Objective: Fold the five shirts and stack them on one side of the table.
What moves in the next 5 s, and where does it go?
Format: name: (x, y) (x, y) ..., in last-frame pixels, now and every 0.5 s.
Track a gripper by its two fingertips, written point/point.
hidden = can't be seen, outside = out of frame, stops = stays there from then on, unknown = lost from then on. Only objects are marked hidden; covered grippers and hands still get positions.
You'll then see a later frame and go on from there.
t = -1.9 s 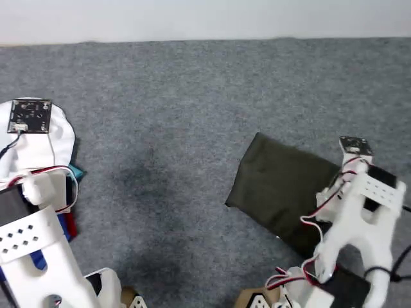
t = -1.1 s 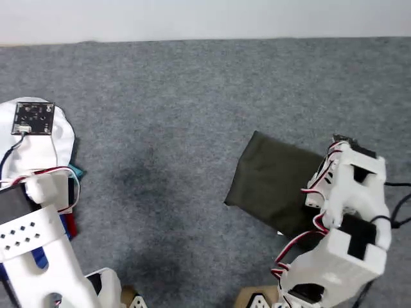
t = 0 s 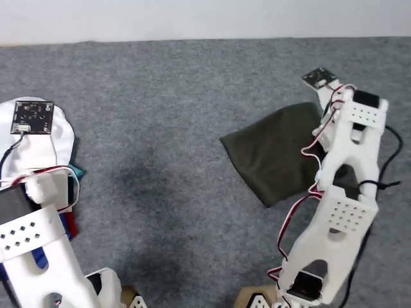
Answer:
dark green folded shirt: (286, 153) (286, 153) (286, 153) (286, 153) (286, 153) (286, 153) (286, 152) (289, 150) (304, 149) (360, 168) (390, 183)
right gripper: (322, 142)/(328, 140) (322, 133)/(338, 128) (338, 129)/(354, 135) (310, 157)/(325, 167) (299, 161)/(315, 171) (294, 163)/(309, 174) (293, 167)/(301, 172) (301, 160)/(306, 164) (322, 157)/(328, 161) (387, 180)/(391, 184) (410, 196)/(410, 200)

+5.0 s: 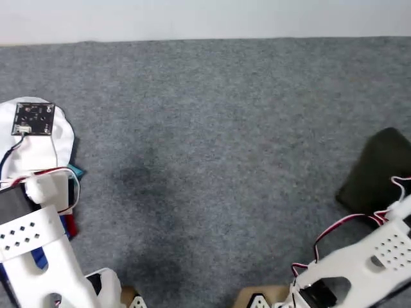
dark green folded shirt: (390, 183) (401, 181) (407, 180) stops
left gripper: (49, 171)/(60, 171) (49, 172)/(61, 172) (49, 173)/(61, 173) (49, 173)/(61, 173) (49, 173)/(61, 173) (49, 173)/(61, 173) (49, 173)/(61, 173) (49, 173)/(61, 173) (49, 173)/(61, 173) (46, 175)/(60, 176) (37, 182)/(56, 183)
right gripper: (410, 196)/(410, 200) outside outside outside outside outside (397, 154)/(408, 159) (401, 158)/(409, 164) (407, 164)/(410, 171) (405, 173)/(406, 180) (389, 187)/(392, 192)

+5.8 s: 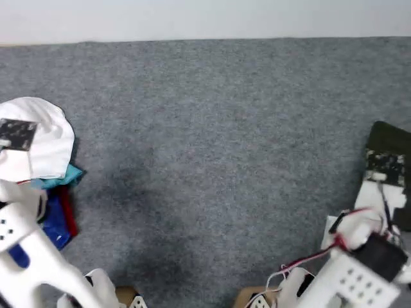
blue shirt with white print: (22, 236) (24, 236) (26, 236) (41, 227) (57, 217) (162, 122) (155, 158) (125, 164) (112, 175) (111, 175) (109, 175)
left gripper: (22, 193)/(50, 195) (33, 200)/(56, 202) (44, 207)/(62, 209) (48, 185)/(60, 186) (53, 164)/(59, 164) (101, 63)/(111, 62) (122, 126)/(128, 127) (49, 162)/(55, 162) (21, 153)/(48, 154) (76, 178)/(99, 187) (131, 203)/(150, 219)
right gripper: (363, 209)/(371, 210) (360, 209)/(368, 210) (356, 209)/(364, 209) (356, 209)/(364, 209) (356, 209)/(364, 209) (356, 209)/(364, 209) (356, 209)/(363, 210) (356, 209)/(363, 210) (356, 209)/(363, 210) (353, 211)/(361, 212) (350, 213)/(358, 214)

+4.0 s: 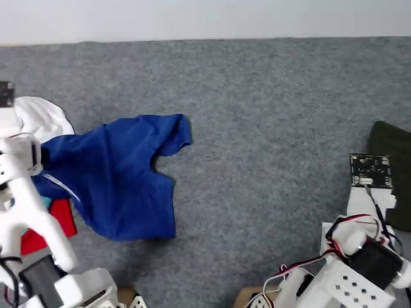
blue shirt with white print: (112, 175) (111, 175) (109, 175) (108, 175) (108, 175) (106, 170) (102, 165) (92, 168) (80, 173) (76, 175) (76, 175)
left gripper: (21, 153)/(48, 154) (76, 178)/(99, 187) (131, 203)/(150, 219) (154, 216)/(171, 236) (159, 220)/(172, 239) (167, 205)/(173, 213) (153, 174)/(158, 179) (96, 176)/(101, 179) (30, 185)/(35, 188) (3, 189)/(9, 191) (6, 190)/(12, 192)
right gripper: (356, 209)/(363, 210) (353, 211)/(361, 212) (350, 213)/(358, 214) (349, 214)/(357, 215) (349, 214)/(357, 215) (349, 214)/(357, 215) (349, 214)/(357, 215) (302, 199)/(311, 196) (245, 180)/(255, 172) (196, 178)/(202, 163) (165, 182)/(166, 163)

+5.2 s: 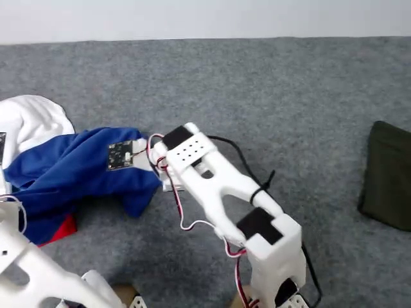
blue shirt with white print: (76, 175) (76, 175) (76, 175) (81, 172) (110, 157) (147, 143) (166, 159) (186, 175) (122, 132) (22, 196) (45, 200)
left gripper: (8, 190)/(14, 192) (8, 190)/(14, 192) (8, 190)/(14, 192) (5, 181)/(11, 183) (11, 149)/(19, 151) (20, 120)/(28, 120) (10, 146)/(14, 145) (0, 173)/(0, 170) (0, 91)/(2, 89) (0, 128)/(0, 125) (13, 148)/(15, 146)
right gripper: (157, 182)/(155, 163) (153, 178)/(152, 172) (150, 172)/(149, 166) (157, 153)/(157, 148) (206, 123)/(209, 118) (276, 102)/(282, 97) (332, 125)/(340, 121) (389, 148)/(398, 145) (393, 106)/(410, 96) (379, 138)/(408, 125) (314, 156)/(338, 142)

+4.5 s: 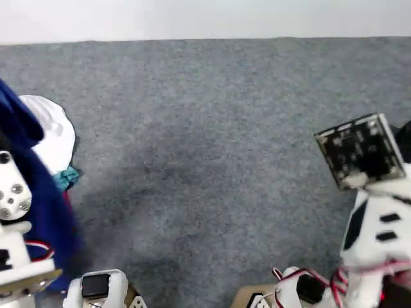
blue shirt with white print: (22, 196) (45, 200) (67, 204) (89, 209) (85, 210) (83, 212) (82, 213) (81, 212) (76, 209) (78, 208) (80, 208)
left gripper: (0, 128)/(0, 125) (13, 148)/(15, 146) (26, 167)/(30, 167) (39, 186)/(45, 188) (36, 199)/(42, 201) (27, 211)/(34, 209) (23, 215)/(30, 212) (23, 215)/(30, 212) (24, 214)/(30, 212) (25, 212)/(32, 210) (27, 210)/(34, 208)
right gripper: (379, 138)/(408, 125) (314, 156)/(338, 142) (250, 174)/(268, 159) (185, 193)/(198, 176) (123, 199)/(131, 181) (101, 204)/(111, 187) (91, 208)/(103, 192) (97, 212)/(106, 201) (109, 197)/(113, 192) (108, 193)/(112, 189) (106, 190)/(111, 185)

